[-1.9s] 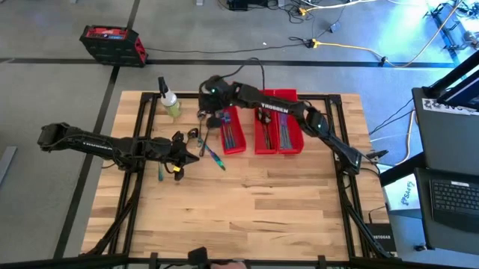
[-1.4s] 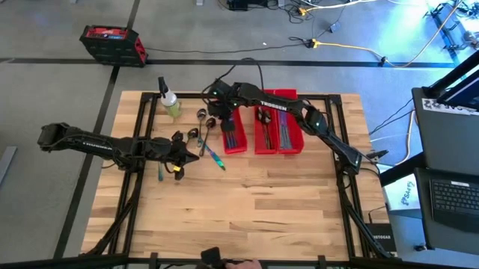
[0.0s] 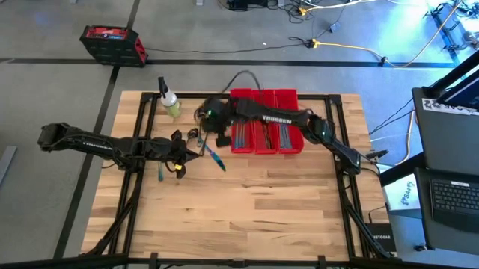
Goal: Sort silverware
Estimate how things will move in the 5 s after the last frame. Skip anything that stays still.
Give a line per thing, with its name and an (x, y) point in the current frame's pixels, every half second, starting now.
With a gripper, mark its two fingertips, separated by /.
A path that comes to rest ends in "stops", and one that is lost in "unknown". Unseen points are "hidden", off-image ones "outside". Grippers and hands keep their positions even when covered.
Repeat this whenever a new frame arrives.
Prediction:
iridescent table knife: (213, 155) (213, 155) (213, 155) (212, 155) (212, 155) (217, 167) (226, 188) (234, 206) (237, 210) stops
dark metal spoon: (207, 135) (207, 135) (207, 135) (207, 135) (207, 135) (210, 143) (211, 148) stops
robot's left gripper: (199, 156)/(199, 156) (198, 157)/(198, 157) (198, 157)/(198, 157) (198, 157)/(198, 157) (198, 157)/(198, 157) (196, 159)/(196, 159) (201, 164)/(201, 164) (209, 186)/(209, 186) (219, 194)/(219, 194) (219, 200)/(219, 200) (217, 201)/(217, 203)
robot's right gripper: (209, 127)/(209, 127) (213, 161)/(213, 161) (219, 158)/(219, 158) (216, 160)/(216, 160) (221, 161)/(221, 161) (227, 177)/(227, 177) (233, 203)/(233, 203) (246, 221)/(246, 221) (241, 207)/(241, 207) (236, 190)/(236, 190) (260, 206)/(260, 206)

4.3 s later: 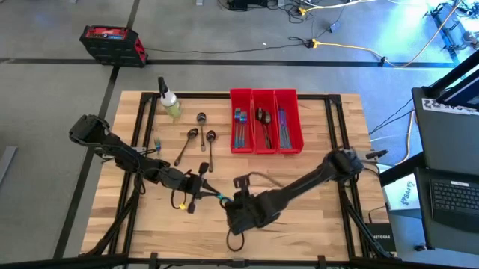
robot's left gripper: (220, 195)/(220, 195) (216, 204)/(216, 204) (225, 195)/(221, 203) (232, 194)/(225, 206) (231, 197)/(223, 208) (230, 194)/(223, 205) (229, 194)/(223, 204) (227, 197)/(221, 206) (226, 199)/(222, 203) stops
robot's right gripper: (235, 196)/(235, 196) (247, 204)/(247, 204) (268, 205)/(270, 198) (268, 204)/(271, 193) stops

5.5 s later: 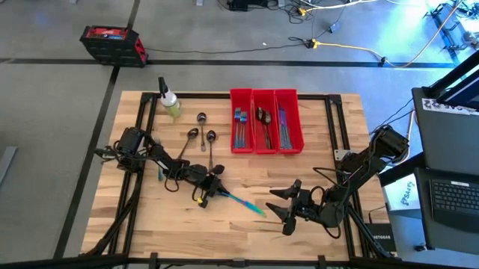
robot's left gripper: (227, 194)/(227, 195) (228, 195)/(228, 195) (229, 197)/(227, 200) (232, 193)/(228, 202) (232, 187)/(229, 196) stops
robot's right gripper: (266, 203)/(269, 191) (266, 203)/(269, 192) (266, 204)/(269, 192) (266, 204)/(268, 192) (266, 204)/(268, 192) (247, 209)/(250, 197) (247, 215)/(247, 214) (248, 211)/(248, 211) (250, 213)/(250, 213) (246, 216)/(246, 216) (250, 211)/(250, 211)

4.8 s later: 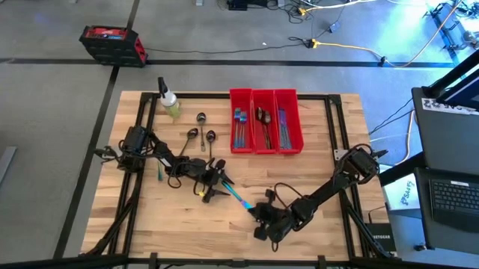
robot's right gripper: (248, 210)/(248, 210) (253, 210)/(253, 210) (256, 208)/(256, 208) stops

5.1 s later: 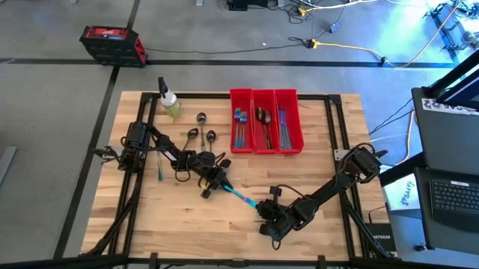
iridescent table knife: (243, 198) (243, 198) (244, 197) (245, 198) (251, 203) (263, 191) (270, 178) (276, 163) (278, 157) stops
robot's left gripper: (230, 191)/(229, 193) (230, 191)/(229, 193) (230, 191)/(229, 193) (233, 192)/(232, 194) (238, 196)/(237, 198) (248, 185)/(247, 187) (257, 174)/(257, 176) (259, 163)/(259, 166) (260, 160)/(260, 162) stops
robot's right gripper: (257, 206)/(257, 206) (257, 206)/(257, 206) (253, 207)/(253, 206) (244, 207)/(247, 199) (260, 203)/(266, 193) (272, 210)/(279, 199) (265, 234)/(268, 225) (274, 203)/(277, 198) (270, 179)/(275, 175) (271, 162)/(276, 159) (270, 155)/(273, 154)

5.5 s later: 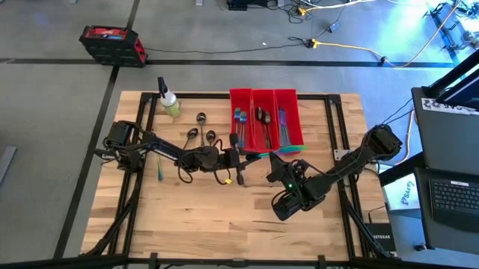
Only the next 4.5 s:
iridescent table knife: (280, 152) (279, 154) (280, 154) (280, 153) (281, 149) (282, 134) (284, 120) (284, 118) (284, 124) (284, 128)
robot's left gripper: (260, 157)/(261, 159) (260, 157)/(261, 160) (260, 157)/(261, 159) (260, 155)/(261, 160) (259, 154)/(261, 167) (250, 181)/(244, 191) (224, 178)/(217, 188) (213, 177)/(208, 187) stops
robot's right gripper: (271, 151)/(271, 151) (270, 151)/(271, 151) (270, 151)/(270, 151) (270, 151)/(270, 151) (278, 144)/(278, 144) (288, 122)/(288, 122) (285, 106)/(285, 106) (285, 104)/(285, 104) (287, 114)/(287, 114) (284, 120)/(284, 120)

